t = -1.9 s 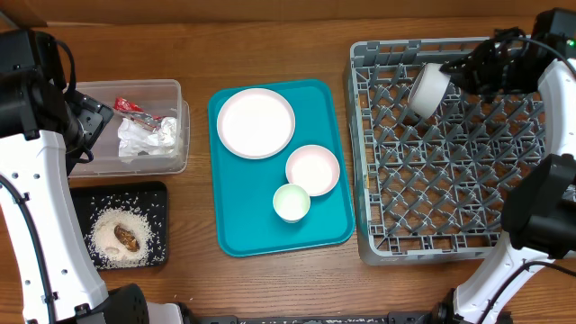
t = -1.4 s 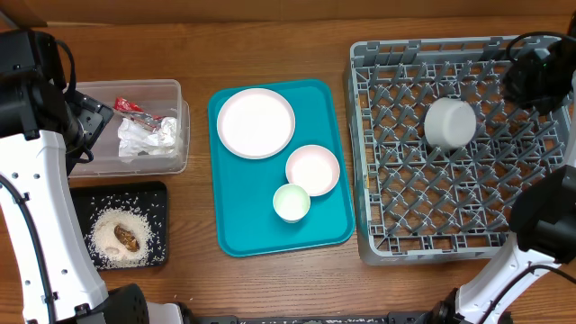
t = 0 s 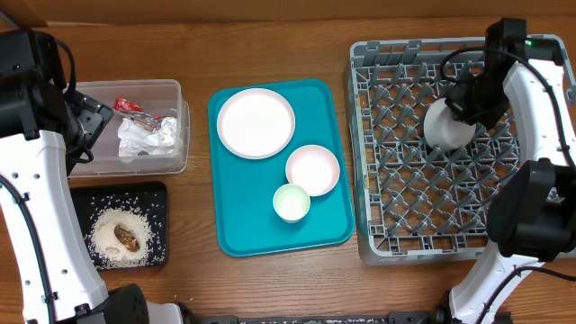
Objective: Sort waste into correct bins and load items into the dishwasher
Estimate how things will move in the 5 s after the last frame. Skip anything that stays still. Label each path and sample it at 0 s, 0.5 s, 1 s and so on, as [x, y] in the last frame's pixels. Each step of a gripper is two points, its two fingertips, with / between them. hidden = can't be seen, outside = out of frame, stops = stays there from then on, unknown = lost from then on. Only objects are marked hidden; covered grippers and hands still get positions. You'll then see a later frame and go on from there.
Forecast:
robot's right gripper: [456, 119]/[456, 119] [433, 103]/[433, 103] [394, 93]/[402, 97] [297, 126]/[336, 125] [307, 136]/[323, 139] [293, 158]/[313, 162] [293, 163]/[309, 167] [296, 153]/[296, 153] [313, 108]/[332, 113] [316, 129]/[336, 133] [290, 137]/[311, 144]

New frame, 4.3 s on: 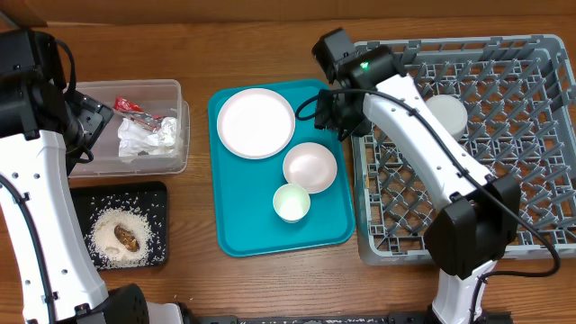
pink bowl: [310, 167] [310, 167] [310, 167] [310, 167] [310, 166] [314, 154] [336, 112] [404, 116] [473, 120] [473, 140] [475, 150]
robot's right gripper: [324, 125]/[346, 129] [300, 135]/[319, 141] [285, 151]/[306, 158] [283, 150]/[303, 157] [290, 158]/[300, 161] [288, 152]/[288, 152] [314, 98]/[314, 98] [457, 97]/[457, 97] [468, 95]/[468, 96] [442, 131]/[442, 132] [463, 137]/[463, 141]

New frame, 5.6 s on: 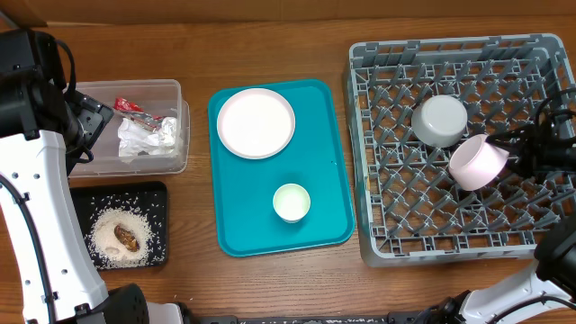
grey bowl: [439, 121] [444, 131] [448, 141] [451, 143] stops
pink bowl: [478, 163] [492, 168] [507, 174] [515, 177] [514, 190] [510, 206] [510, 206] [505, 205] [496, 203] stops
grey dish rack: [469, 149] [473, 154] [477, 158] [480, 160] stops
robot's right gripper: [487, 142]/[489, 151] [513, 147]/[519, 160] [520, 152]/[529, 169] [528, 154]/[538, 173] [539, 163]/[569, 207] [560, 149]/[574, 173] [542, 189]/[542, 189] [511, 198]/[511, 198] [479, 183]/[479, 183] [381, 148]/[414, 153] [374, 156]/[405, 154]

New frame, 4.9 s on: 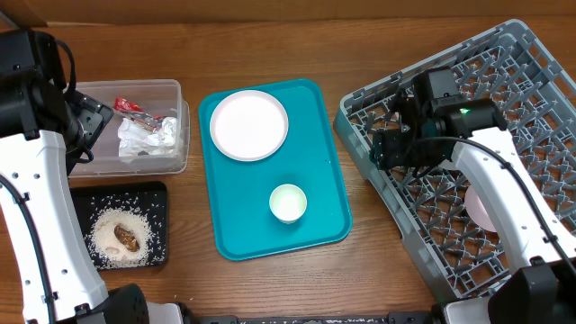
grey bowl: [453, 143] [453, 143] [453, 143] [454, 138] [457, 129] [457, 123] [456, 119] [454, 115] [451, 116] [451, 116] hidden
pink bowl: [496, 203] [496, 203] hidden hidden [478, 195] [476, 193] [472, 188] [468, 184] stops
grey dish rack: [481, 161] [481, 161] [481, 161] [481, 159] [481, 155] [481, 151] [479, 148] [477, 145] stops
robot's right gripper: [373, 158]/[405, 155] [360, 167]/[389, 164] [359, 163]/[376, 161] [365, 135]/[366, 135] [366, 114]/[368, 114] [366, 95]/[368, 95] [363, 91]/[369, 93] [365, 89]/[371, 91] [383, 61]/[390, 65] [357, 47]/[394, 61] [296, 77]/[321, 74]

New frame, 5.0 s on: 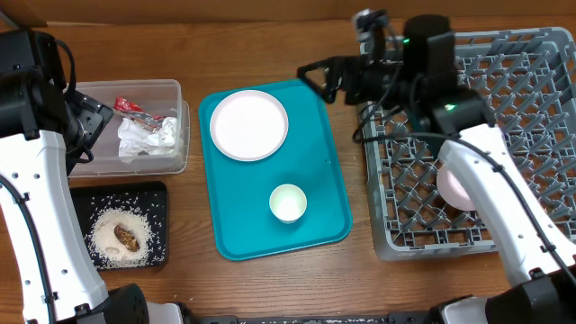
pink plate: [249, 125] [249, 125] [249, 125] [249, 125] [249, 125] [254, 118] [277, 82] [308, 54] [367, 53] [411, 55] [397, 67]
robot's right gripper: [296, 77]/[321, 74] [275, 96]/[295, 97] [277, 112]/[291, 116] [281, 119]/[294, 123] [279, 129]/[292, 133] [284, 132]/[286, 133] [293, 130]/[293, 130] [373, 57]/[373, 57] [456, 53]/[456, 53] [457, 58]/[457, 58] [428, 59]/[433, 58]

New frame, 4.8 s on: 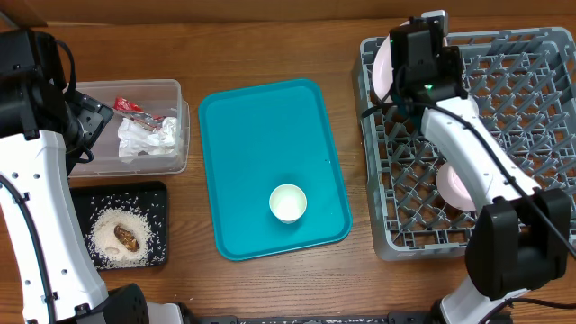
pink plate: [400, 65] [392, 71] stops
white cup: [288, 203] [288, 203] [288, 203] [288, 203] [288, 203] [288, 203] [288, 203] hidden hidden hidden [330, 147]
robot's right gripper: [447, 58]/[447, 58] [392, 63]/[434, 57] [315, 99]/[364, 90] [268, 163]/[298, 154] [267, 188]/[294, 185] [260, 203]/[287, 200] [258, 209]/[281, 205] [264, 211]/[276, 209] [267, 211]/[270, 211] [266, 205]/[266, 205] [353, 116]/[354, 116]

